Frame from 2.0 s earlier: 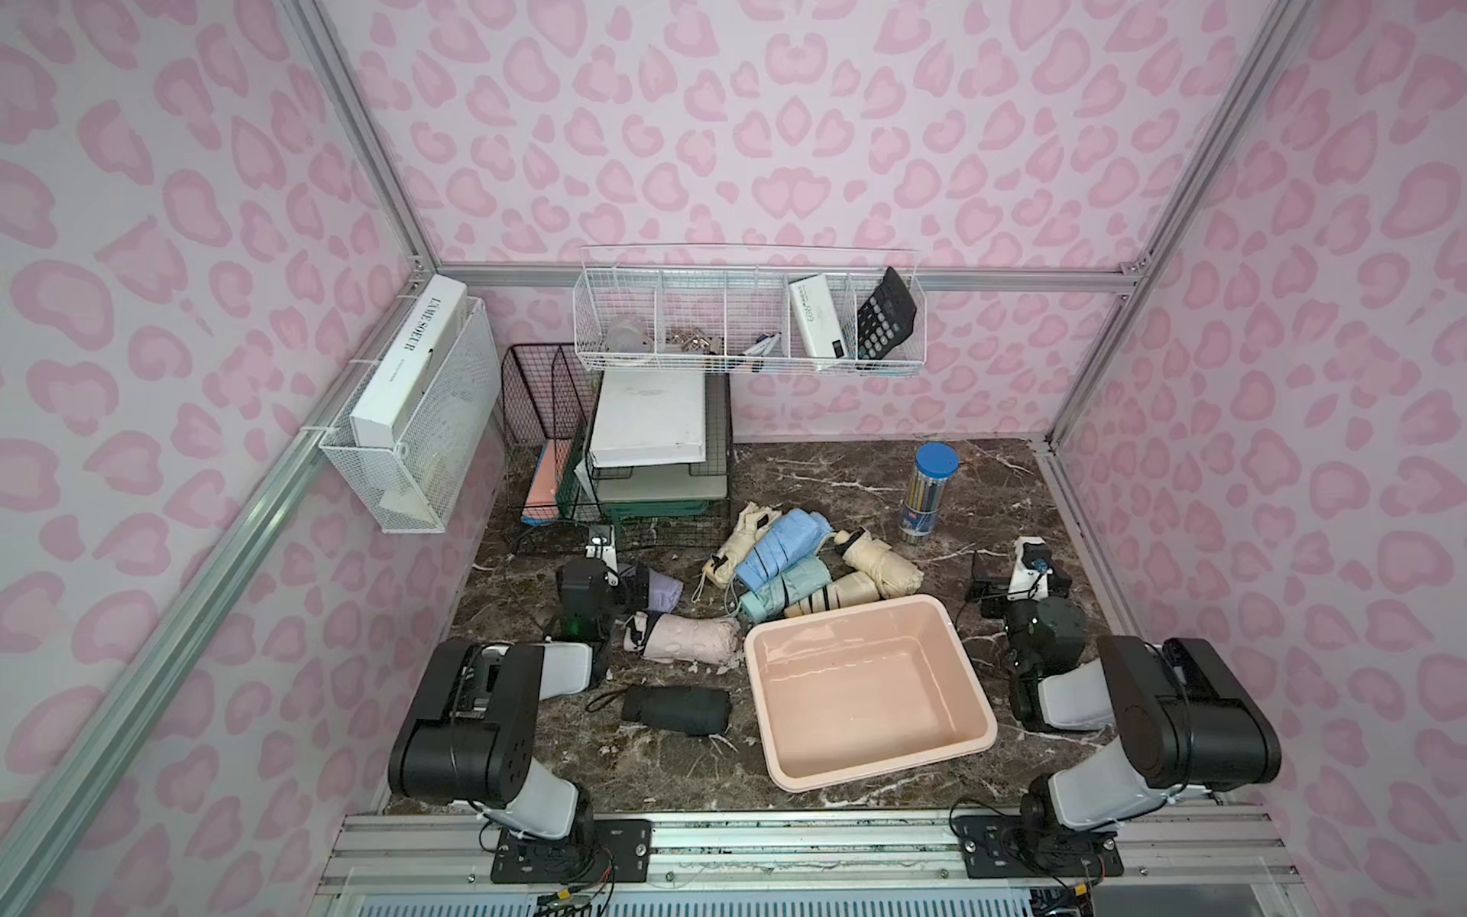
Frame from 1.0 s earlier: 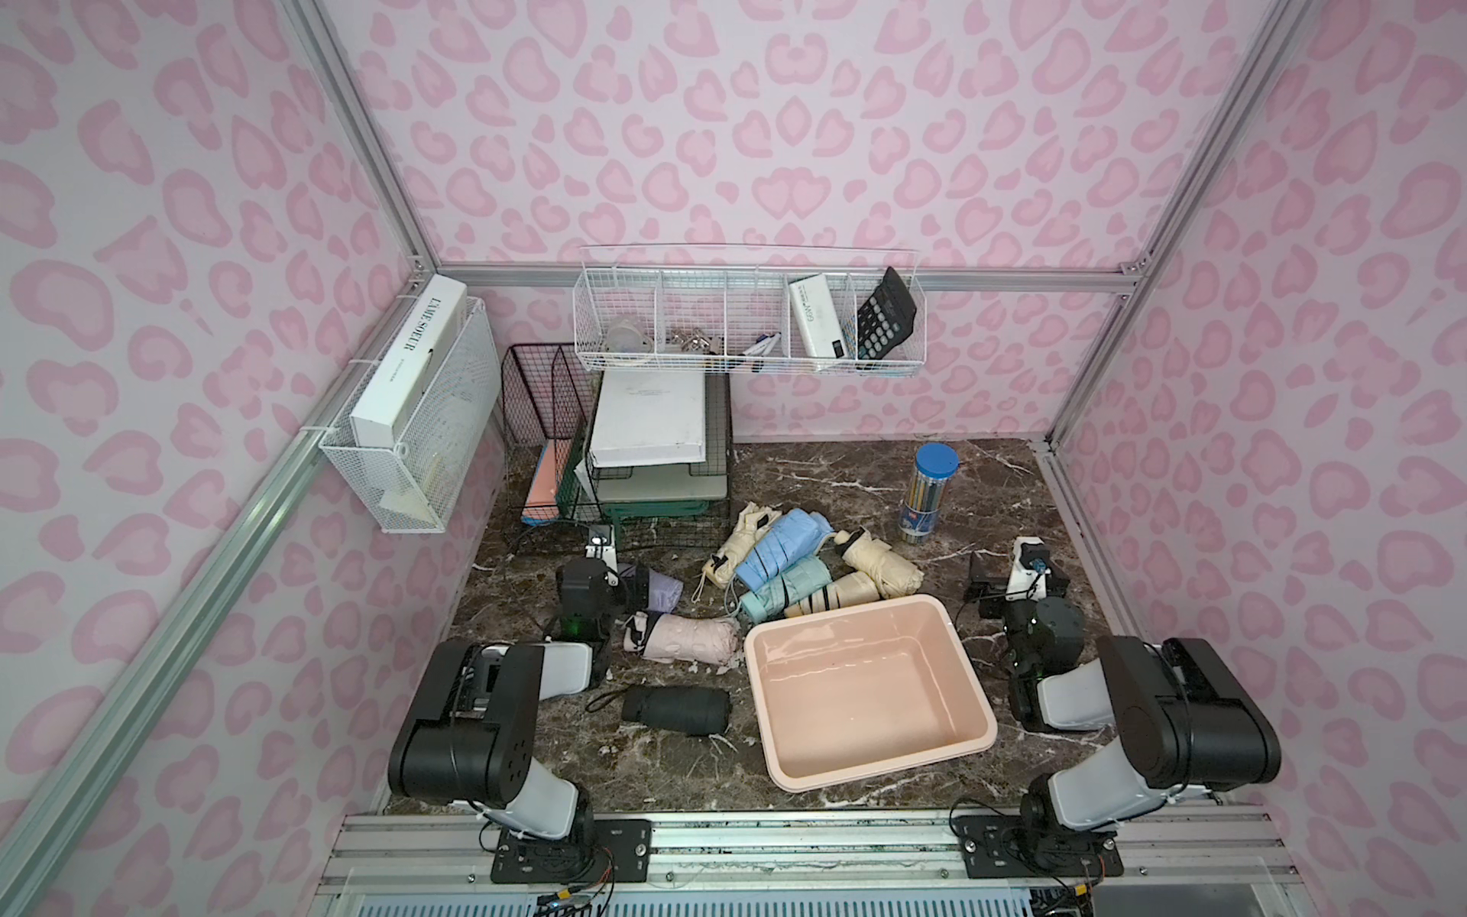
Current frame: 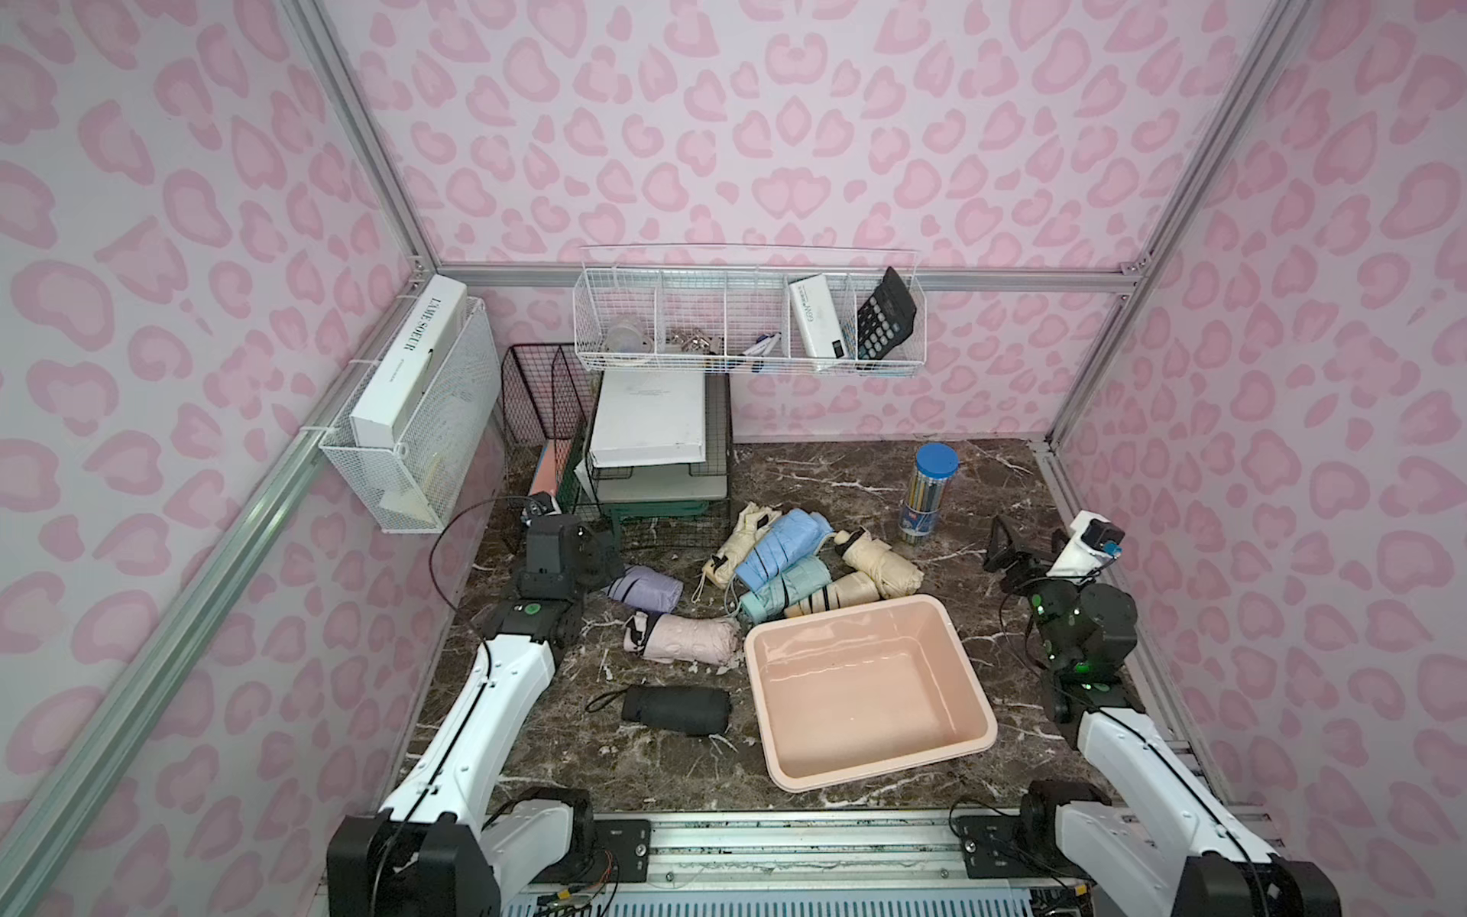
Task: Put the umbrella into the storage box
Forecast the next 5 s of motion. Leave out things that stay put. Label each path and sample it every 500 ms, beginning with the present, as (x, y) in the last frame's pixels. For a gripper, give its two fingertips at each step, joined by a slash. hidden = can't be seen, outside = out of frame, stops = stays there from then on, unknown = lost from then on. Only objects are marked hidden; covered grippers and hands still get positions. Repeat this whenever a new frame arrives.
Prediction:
pink folded umbrella: (683, 640) (683, 640) (683, 640) (683, 640) (683, 641) (683, 643) (688, 645) (701, 646) (745, 674) (803, 701) (822, 717)
robot's left gripper: (545, 564)/(605, 543) (558, 637)/(603, 596) (609, 665)/(647, 611) (651, 664)/(681, 611) (667, 663)/(692, 615) (666, 661)/(682, 629) (657, 651)/(673, 627) (669, 621)/(692, 603) (721, 642)/(749, 631) (793, 670)/(822, 663) (802, 689)/(829, 684)
robot's right gripper: (997, 518)/(1049, 530) (896, 513)/(947, 500) (862, 531)/(914, 510) (868, 527)/(923, 508) (871, 531)/(927, 513) (873, 531)/(928, 513) (874, 532)/(928, 515) (872, 527)/(925, 511) (878, 536)/(931, 523) (896, 540)/(951, 528) (901, 573)/(943, 571)

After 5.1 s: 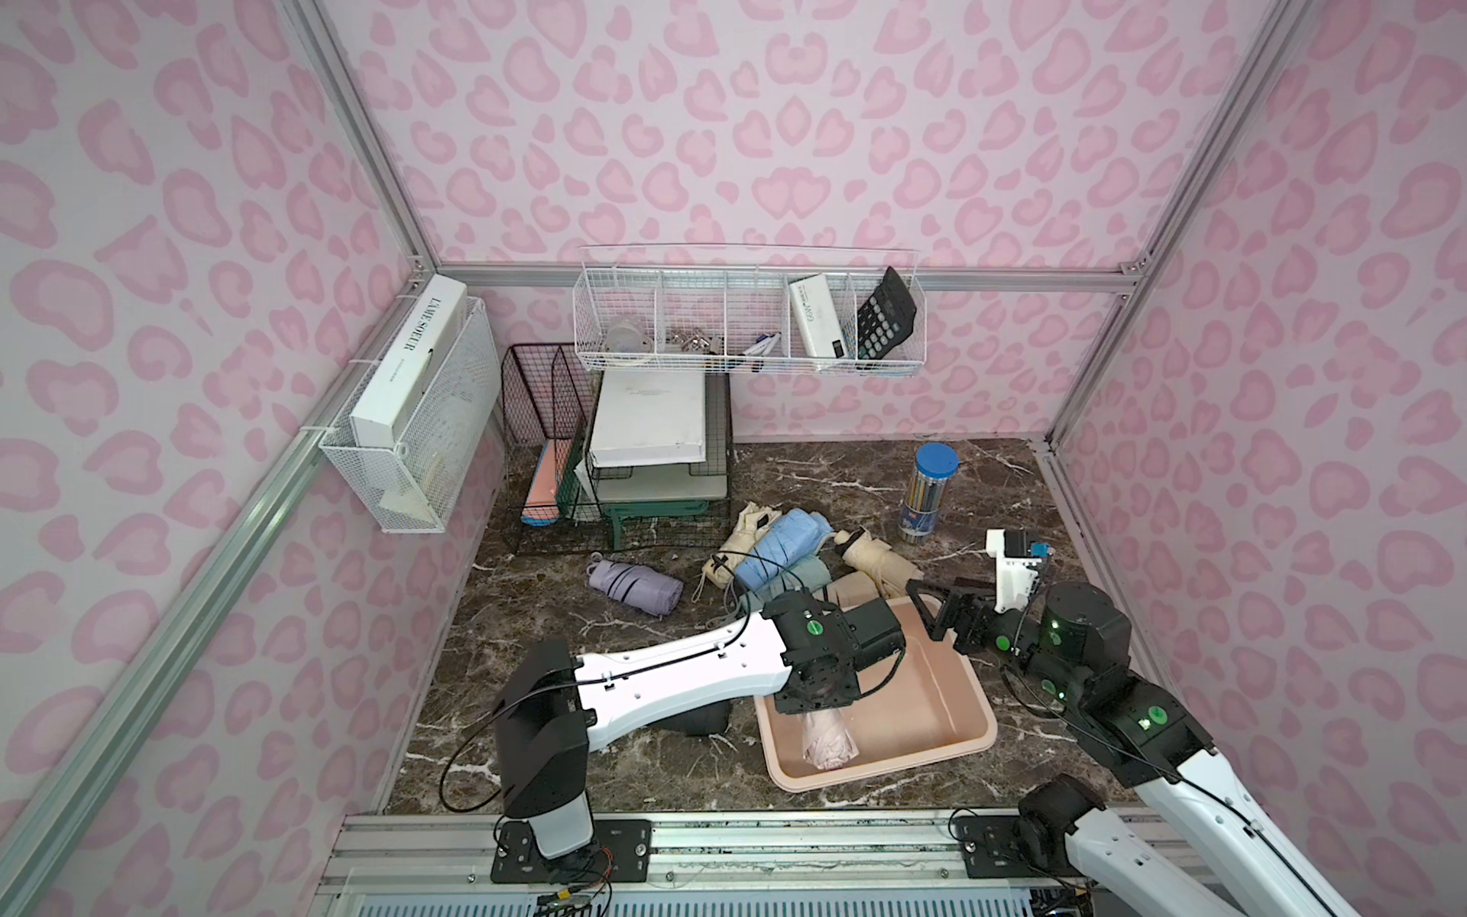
pink folded umbrella: (823, 720) (811, 724) (798, 708) (791, 708) (791, 706) (791, 706) (795, 705) (814, 699) (827, 697) (823, 699) (817, 706)
robot's left gripper: (803, 694)/(831, 689) (790, 701)/(816, 697) (769, 705)/(814, 698) (777, 679)/(833, 673) (706, 648)/(766, 652) (716, 689)/(762, 691) (746, 692)/(761, 690) (773, 687)/(782, 684) (784, 686)/(800, 680) (742, 661)/(777, 649) (759, 671)/(782, 663)
robot's right gripper: (908, 583)/(949, 582) (920, 574)/(960, 577) (921, 576)/(961, 580) (913, 583)/(954, 587) (833, 633)/(861, 628) (800, 677)/(827, 681) (813, 666)/(842, 674) (830, 668)/(860, 675) (821, 690)/(844, 691) (816, 698)/(828, 698) (824, 703)/(826, 703)

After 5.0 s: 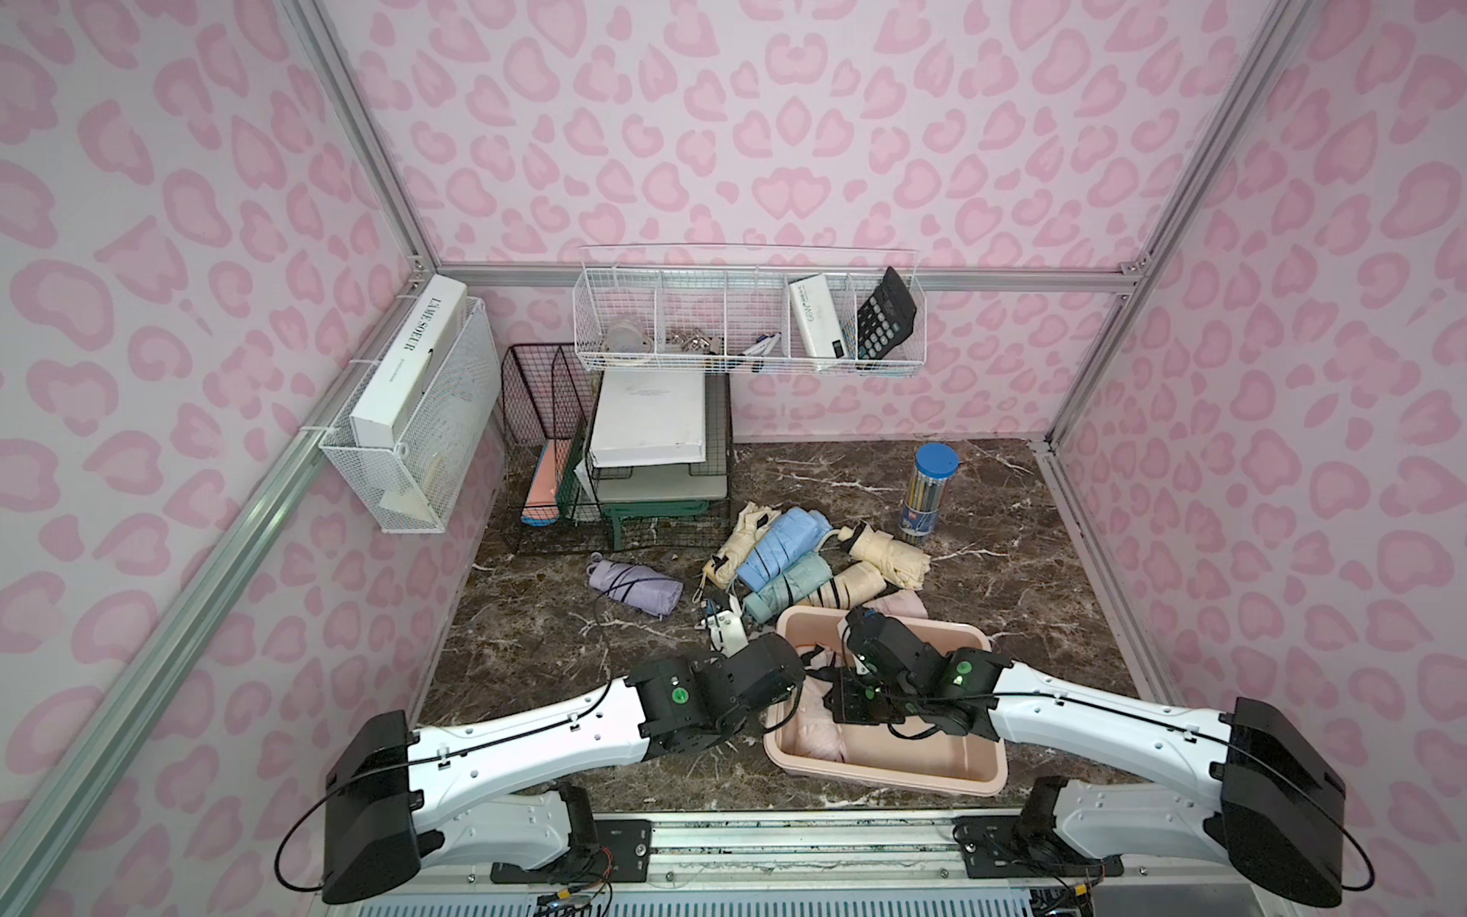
pink plastic storage box: (885, 699) (889, 667) stops
robot's left gripper: (754, 671)/(780, 662) (790, 672)/(794, 670) (791, 672)/(797, 669) (791, 672)/(798, 669) (790, 672)/(797, 669) (790, 672)/(796, 669) (779, 668)/(794, 662) (787, 667)/(793, 664) stops
robot's right gripper: (824, 703)/(826, 703) (823, 705)/(833, 706) (818, 666)/(855, 663) (806, 654)/(835, 653) (807, 672)/(827, 672) (812, 670)/(831, 671) (825, 661)/(860, 657) (805, 692)/(841, 684) (806, 694)/(820, 691) (812, 681)/(819, 679) (806, 692)/(838, 691)

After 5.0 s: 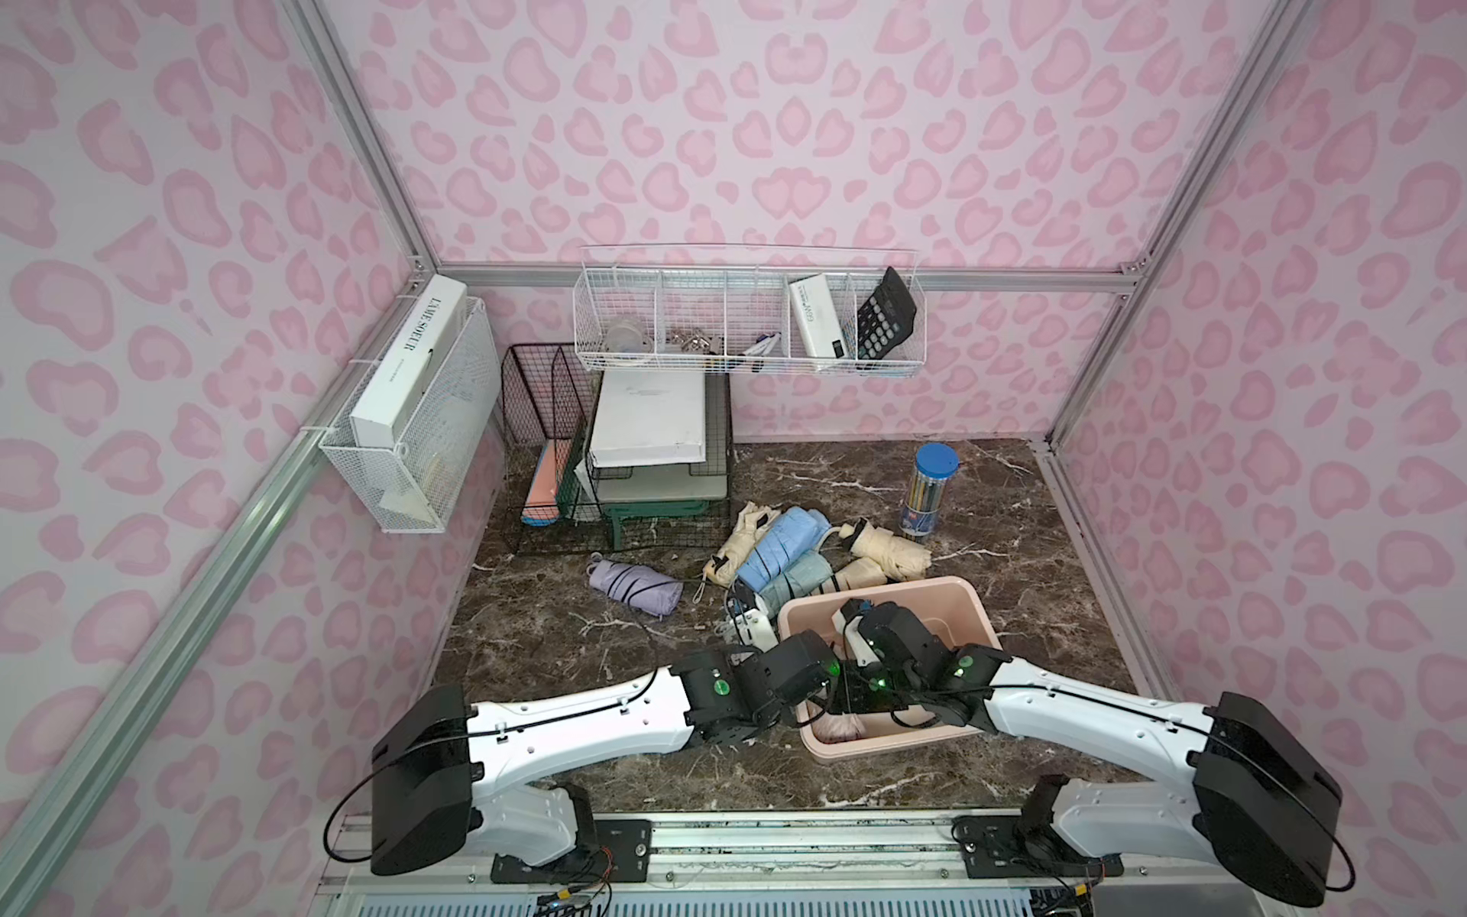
black folded umbrella: hidden hidden (676, 708) (676, 708) (676, 708) (676, 708) (676, 708) (681, 711) (685, 713) (698, 717) (721, 698)
robot's left gripper: (792, 665)/(799, 662) (766, 657)/(799, 644) (641, 669)/(675, 649) (546, 694)/(582, 669) (507, 677)/(546, 653) (493, 678)/(532, 655) (508, 675)/(547, 652) (521, 672)/(559, 650) (527, 671)/(564, 650) (530, 667)/(567, 646) (532, 656)/(569, 635)
robot's right gripper: (806, 692)/(838, 691) (831, 665)/(861, 661) (830, 619)/(859, 608) (750, 616)/(778, 593) (671, 683)/(695, 641) (661, 724)/(673, 673) (656, 728)/(665, 679) (657, 724)/(665, 684) (665, 720)/(669, 698) (676, 718)/(681, 699) (687, 696)/(695, 676)

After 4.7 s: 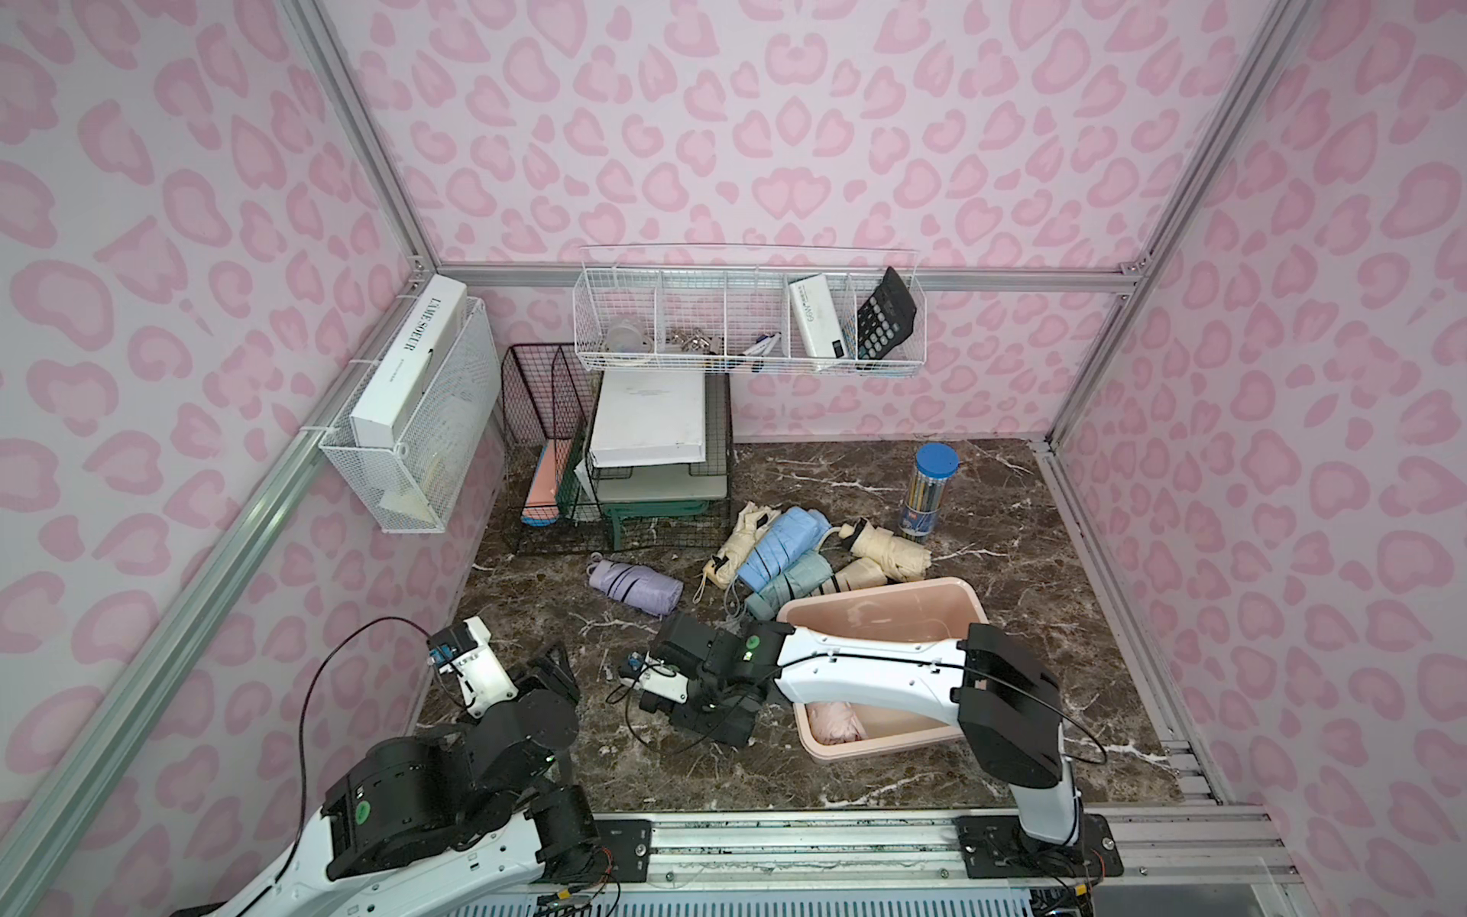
black folded umbrella: (704, 718) (742, 684) (837, 640) (861, 661) (880, 681) (871, 685) stops
robot's left gripper: (528, 665)/(565, 644) (545, 647)/(584, 628) (653, 635)/(693, 621) (741, 658)/(786, 647) (772, 673)/(804, 664) (785, 672)/(806, 666) (788, 670)/(807, 665) (790, 671)/(809, 667) (729, 625)/(774, 619) (617, 621)/(658, 591) (624, 614)/(662, 576)
robot's right gripper: (674, 716)/(680, 696) (711, 678)/(721, 660) (810, 622)/(826, 613) (860, 644)/(877, 640) (859, 670)/(874, 665) (850, 675)/(866, 670) (844, 662)/(876, 653) (856, 690)/(875, 688) (859, 635)/(885, 631) (866, 618)/(900, 614) (893, 604)/(930, 602)

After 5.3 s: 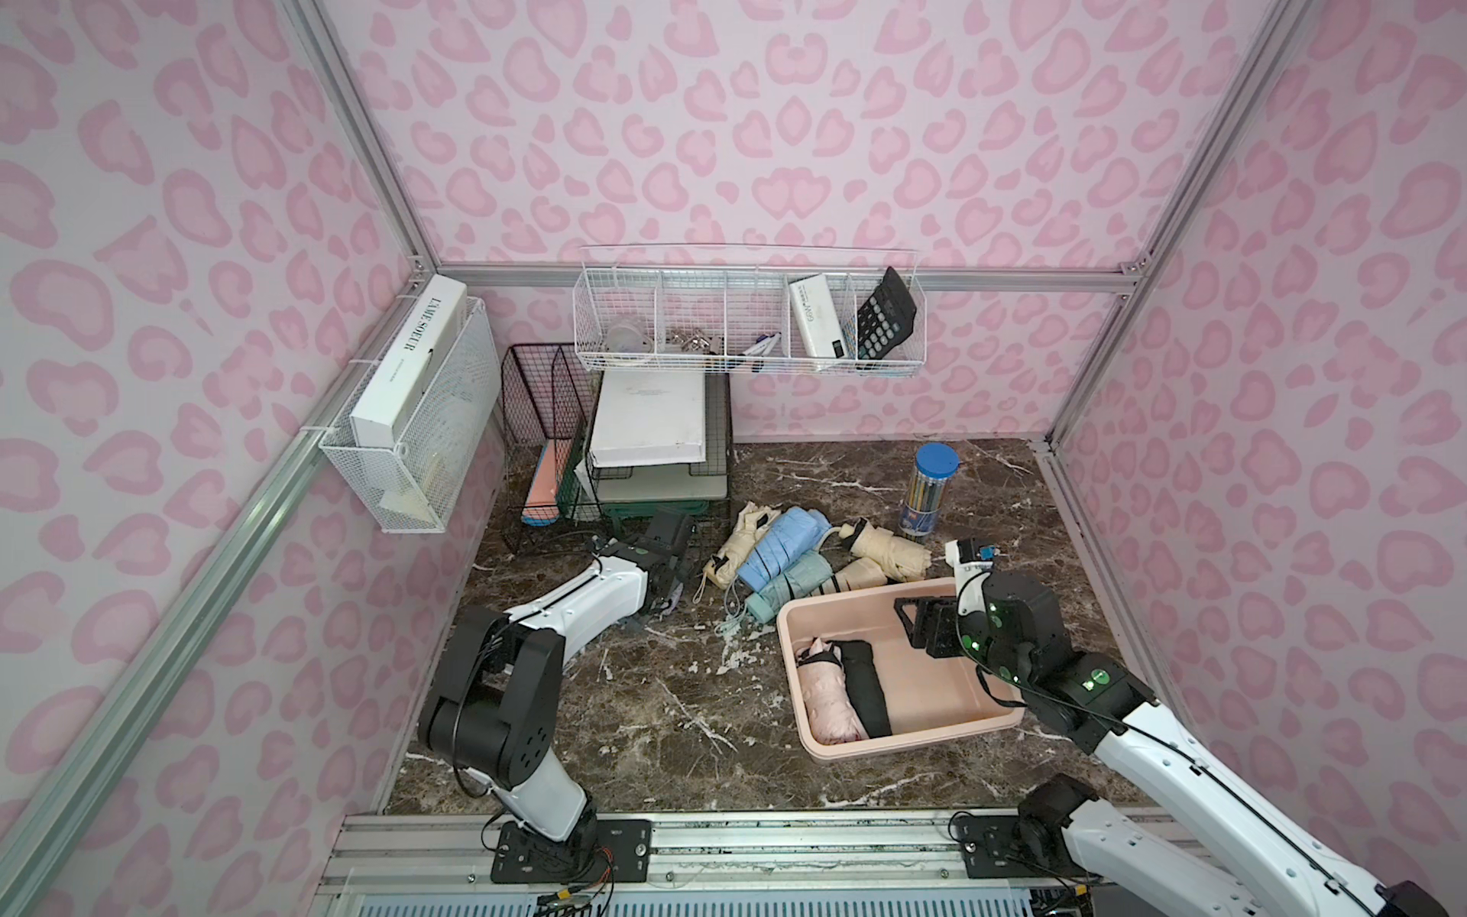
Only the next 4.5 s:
pink folded umbrella: (828, 695) (828, 695) (828, 695) (828, 695) (828, 695) (828, 695) (823, 696) (816, 698) (781, 713) (755, 724)
black folded umbrella: (862, 688) (862, 688) (862, 688) (862, 688) (862, 688) (862, 688) (858, 689) (853, 692) (819, 702) (794, 711)
lavender folded umbrella: (637, 587) (638, 591) (632, 617) (639, 665) (639, 665) (638, 663) (646, 661) (656, 659) (701, 668) (778, 686)
pink plastic storage box: (899, 667) (899, 667) (899, 667) (899, 667) (899, 667) (899, 667) (894, 669) (887, 671) (850, 681) (823, 691)
robot's left gripper: (630, 611)/(664, 569) (623, 614)/(651, 573) (623, 637)/(642, 606) (605, 688)/(645, 639) (614, 683)/(653, 642) (623, 673)/(645, 648) (615, 663)/(634, 647) (636, 640)/(659, 626) (687, 637)/(712, 626) (761, 661)/(788, 655)
robot's right gripper: (896, 603)/(933, 602) (899, 604)/(937, 604) (897, 611)/(934, 611) (895, 607)/(933, 606) (895, 607)/(932, 606) (899, 597)/(939, 597) (940, 580)/(987, 589) (940, 602)/(980, 614) (885, 623)/(914, 632) (870, 625)/(899, 638)

